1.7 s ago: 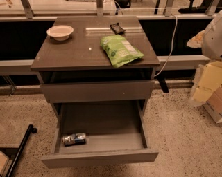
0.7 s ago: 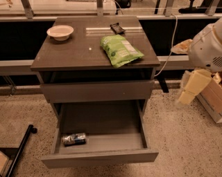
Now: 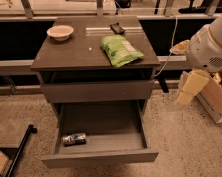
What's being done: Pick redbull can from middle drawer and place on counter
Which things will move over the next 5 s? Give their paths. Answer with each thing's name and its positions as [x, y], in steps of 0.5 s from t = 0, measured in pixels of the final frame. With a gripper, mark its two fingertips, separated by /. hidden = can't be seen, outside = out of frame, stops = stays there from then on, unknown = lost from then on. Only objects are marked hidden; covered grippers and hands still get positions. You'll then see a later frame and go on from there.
robot gripper with yellow fingers: [177, 106]/[170, 51] [150, 115]/[149, 66] [140, 118]/[142, 71] [134, 120]/[139, 74] [122, 122]/[130, 80] [113, 123]/[123, 83] [101, 126]/[111, 89] [92, 129]/[102, 94] [92, 131]/[102, 97] [84, 135]/[94, 103] [78, 140]/[87, 110]

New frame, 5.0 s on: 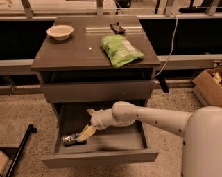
silver and blue Red Bull can: [75, 139] [75, 139] [75, 139] [75, 139] [75, 139] [74, 138] [73, 138] [73, 138] [74, 133] [78, 123] [87, 105]
robot gripper with yellow fingers: [78, 140]/[87, 110] [77, 143]/[86, 114] [75, 144]/[85, 117] [74, 146]/[85, 119] [73, 144]/[81, 125] [72, 141]/[77, 130] [72, 141]/[75, 133] [71, 141]/[75, 132] [74, 137]/[78, 127] [78, 127]/[83, 117] [88, 108]/[92, 98]

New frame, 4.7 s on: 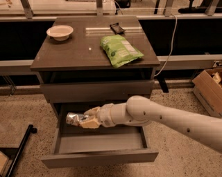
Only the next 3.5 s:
silver and blue Red Bull can: [79, 120] [91, 97] [102, 74] [108, 59] [101, 56] [94, 50] [87, 47] [84, 45]
robot gripper with yellow fingers: [80, 124]/[84, 114] [91, 100]/[95, 90] [103, 77]/[107, 66] [108, 63]/[112, 51] [100, 59]/[105, 49] [92, 52]/[97, 43] [85, 49]/[90, 40] [81, 47]/[86, 38]

